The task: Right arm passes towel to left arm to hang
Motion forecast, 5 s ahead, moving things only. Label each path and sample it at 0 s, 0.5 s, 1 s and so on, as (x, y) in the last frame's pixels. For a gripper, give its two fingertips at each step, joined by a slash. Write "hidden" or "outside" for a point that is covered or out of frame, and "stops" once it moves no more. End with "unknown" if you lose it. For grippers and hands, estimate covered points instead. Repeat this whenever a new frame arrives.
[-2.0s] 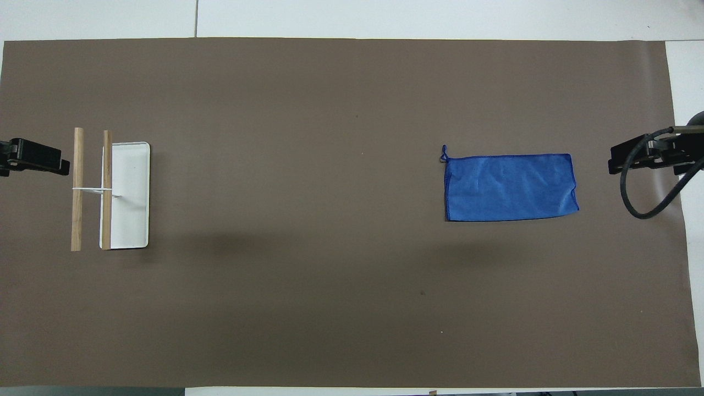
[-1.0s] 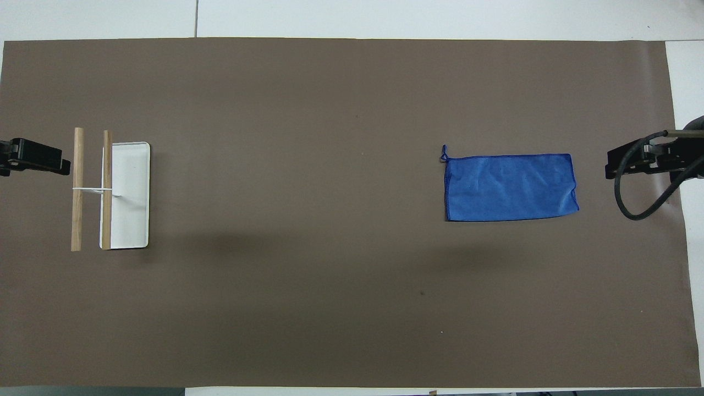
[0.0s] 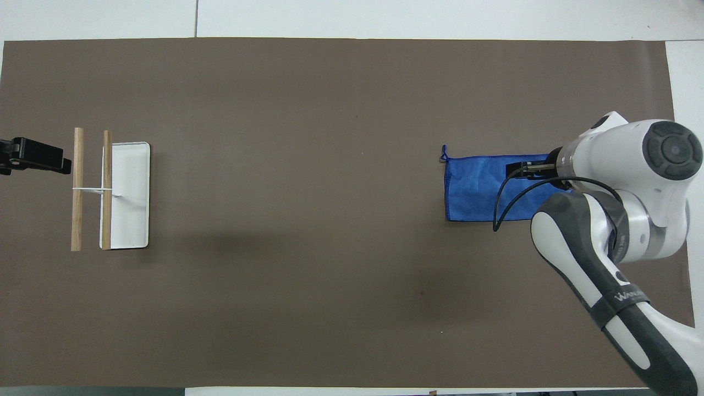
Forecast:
blue towel: (510, 188) (510, 188) (510, 188) (508, 187) (491, 174) (446, 142) (337, 121) (275, 119) (253, 126) (242, 139) (242, 140)
robot's left gripper: (65, 167)/(9, 169) (65, 164)/(9, 166) (65, 164)/(8, 166) (65, 164)/(9, 166) (65, 164)/(9, 166) (65, 164)/(9, 166) (76, 164)/(20, 165) (103, 154)/(50, 166) (153, 127)/(123, 169) (211, 96)/(200, 151) (223, 100)/(212, 151)
robot's right gripper: (552, 174)/(510, 175) (533, 188)/(495, 189) (528, 188)/(492, 190) (515, 187)/(501, 189) (508, 179)/(502, 179) (457, 142)/(450, 140) (343, 105)/(338, 98) (280, 107)/(276, 98) (263, 110)/(259, 101) (244, 127)/(240, 119) (246, 127)/(242, 118)

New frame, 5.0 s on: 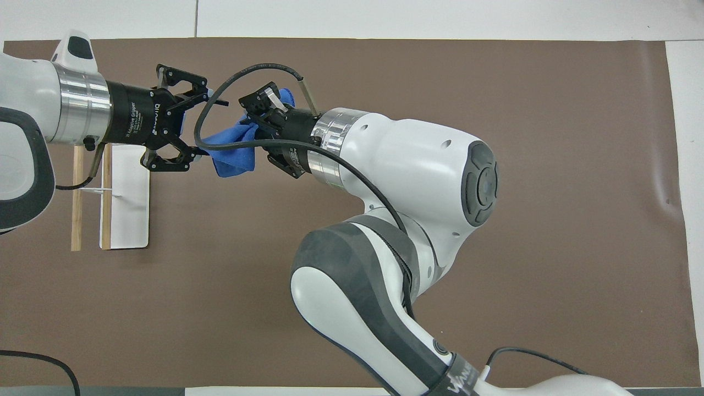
blue towel: (242, 140) (242, 136) (225, 135) (206, 140) (181, 148) (126, 158) (85, 169) (83, 175) (87, 184) (89, 186) (105, 185)
robot's left gripper: (223, 101)/(213, 150) (225, 123)/(225, 124) (203, 116)/(203, 117) (180, 118)/(180, 120) (145, 123)/(145, 125) (75, 135)/(75, 136) outside (8, 176)/(8, 177) (9, 202)/(9, 203) (18, 205)/(17, 208) (9, 153)/outside
robot's right gripper: (246, 126)/(242, 118) (248, 125)/(244, 116) (271, 121)/(257, 96) (412, 96)/(374, 70) (514, 107)/(468, 100) (603, 138)/(548, 131) (653, 173)/(590, 167) (640, 176)/(580, 170) (655, 174)/(594, 171) (674, 173)/(613, 169) (667, 170)/(605, 169)

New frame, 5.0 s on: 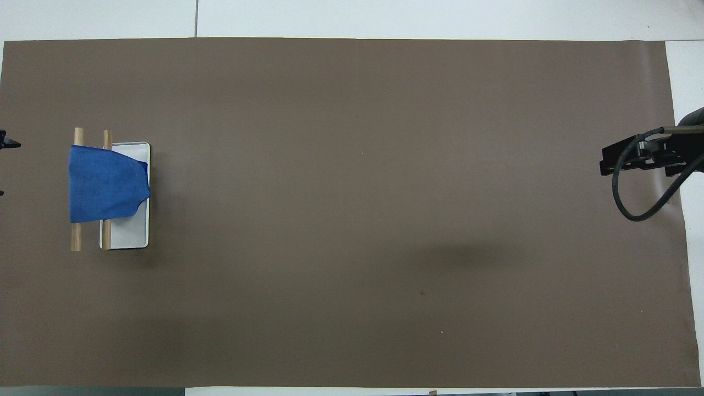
robot's left gripper: (10, 148)/outside (89, 136)/(48, 164) (89, 151)/(34, 161) (86, 171)/(29, 178) (78, 182)/(22, 189) (64, 171)/(6, 176) (63, 167)/(5, 171) stops
robot's right gripper: (666, 170)/(605, 169) (664, 170)/(603, 169) (655, 173)/(594, 170) (652, 173)/(591, 170) (652, 171)/(591, 169) (652, 170)/(591, 168) (655, 169)/(594, 166) (655, 168)/(594, 165) (654, 163)/(593, 161) stops

